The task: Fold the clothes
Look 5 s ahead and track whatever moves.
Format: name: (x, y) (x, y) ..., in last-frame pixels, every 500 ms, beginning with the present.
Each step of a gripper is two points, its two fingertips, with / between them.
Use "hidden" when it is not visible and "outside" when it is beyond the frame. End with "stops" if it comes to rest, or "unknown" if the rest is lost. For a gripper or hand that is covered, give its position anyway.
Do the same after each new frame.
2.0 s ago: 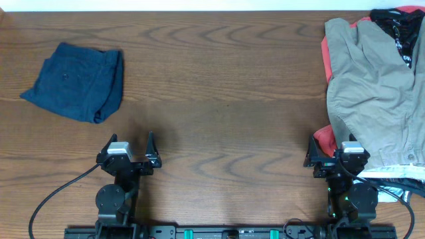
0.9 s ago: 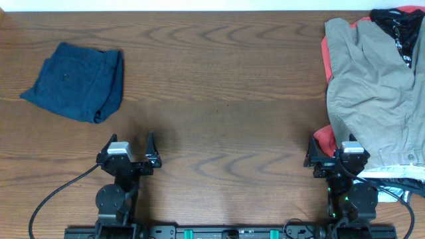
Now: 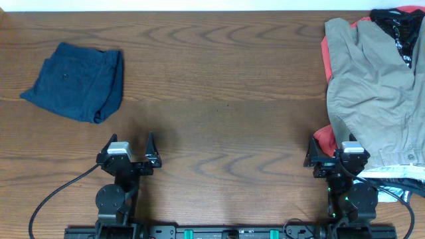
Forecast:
khaki shorts: (381, 101) (381, 101) (381, 101) (381, 101) (381, 101) (382, 101) (363, 106) (339, 112) (321, 116) stops
robot's left gripper: (116, 135)/(151, 134) (119, 135)/(153, 135) (117, 131)/(153, 130) (123, 129)/(157, 127) (125, 130)/(159, 128) (125, 130)/(159, 128) (125, 130)/(159, 128) (126, 130)/(160, 127) (164, 138)/(193, 136) (215, 154)/(243, 152) (248, 167)/(249, 167)
robot's right gripper: (312, 135)/(349, 135) (311, 136)/(348, 136) (314, 119)/(352, 119) (310, 96)/(344, 96) (323, 110)/(341, 111) (339, 110)/(339, 110) (316, 93)/(316, 93) (232, 105)/(257, 102) (303, 106)/(338, 113) (317, 113)/(352, 122) (318, 117)/(353, 127)

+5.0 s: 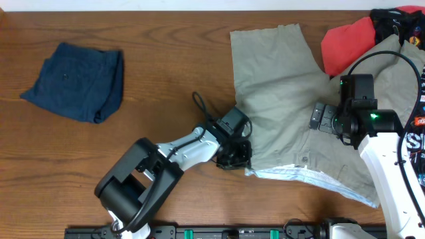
khaki shorts: (322, 116) (232, 114) (228, 112) (228, 112) (228, 112) (228, 111) (228, 111) (225, 113) (221, 116) (217, 119) (224, 114)
robot's left gripper: (248, 167)/(249, 167) (136, 93)/(151, 85) (139, 155)/(169, 139) (174, 194)/(201, 177) (188, 208)/(208, 183) (191, 210)/(206, 189) (188, 193)/(189, 193) (154, 184)/(155, 184) (153, 190)/(154, 189) (152, 193)/(153, 193) (156, 184)/(157, 183)
robot's right gripper: (318, 117)/(353, 127) (318, 118)/(353, 128) (314, 125)/(349, 135) (316, 125)/(350, 135) (316, 125)/(350, 135) (316, 125)/(350, 135) (316, 128)/(350, 138) (297, 152)/(328, 165) (288, 172)/(311, 189) (305, 177)/(305, 177) (340, 139)/(340, 139)

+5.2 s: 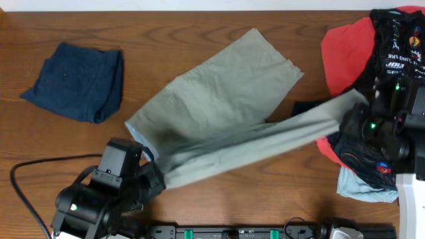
khaki shorts: (229, 111) (222, 100) (213, 99) (207, 98) (207, 98) (202, 104) (191, 108) (196, 108) (212, 104) (220, 105) (224, 106)
robot's left gripper: (159, 178)/(160, 178) (146, 135)/(147, 135) (121, 139)/(138, 112) (120, 154)/(138, 128) (147, 140)/(148, 139) (137, 133)/(138, 133) (137, 109)/(138, 109) (160, 100)/(161, 100) (211, 83)/(212, 82) (210, 88)/(232, 80) (168, 108)/(191, 92)
robot's right gripper: (347, 113)/(347, 113) (308, 64)/(308, 64) (254, 55)/(282, 56) (253, 76)/(280, 75) (250, 84)/(273, 82) (232, 103)/(233, 102) (188, 145)/(192, 142) (261, 98)/(267, 98) (262, 111)/(267, 111) (275, 114)/(293, 114) (302, 94)/(326, 96)

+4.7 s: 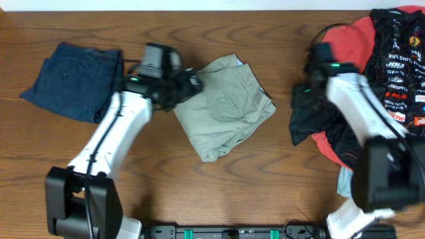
khaki shorts: (224, 106) (224, 106) (222, 106) (108, 68) (74, 80) stops
robot's left gripper: (180, 97)/(202, 85) (170, 117)/(192, 101) (179, 108)/(180, 107) (60, 59)/(69, 51) (60, 82)/(82, 56) (121, 120)/(155, 113) (104, 132)/(145, 128) (80, 186)/(127, 189) (95, 186)/(138, 188) stops
robot's right gripper: (295, 101)/(316, 104) (302, 98)/(326, 100) (303, 102)/(327, 104) (303, 102)/(327, 104) (299, 100)/(329, 103) (295, 107)/(326, 112) (308, 113)/(344, 118) (321, 131)/(361, 135) (320, 136)/(359, 140) (320, 136)/(359, 140) (323, 136)/(363, 140)

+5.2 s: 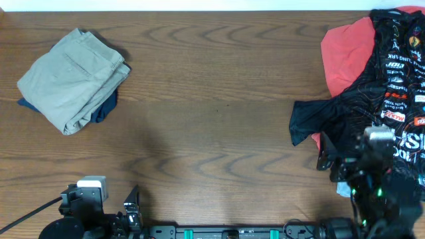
robot's left gripper: (95, 186)/(138, 187) (95, 186)/(138, 187) (95, 186)/(138, 187) (95, 186)/(138, 187) (95, 186)/(138, 187) (95, 186)/(138, 187) (93, 174)/(136, 173) (108, 144)/(146, 144) (118, 133)/(153, 134) stops
robot's right gripper: (323, 133)/(365, 132) (313, 129)/(355, 124) (307, 135)/(345, 130) stops

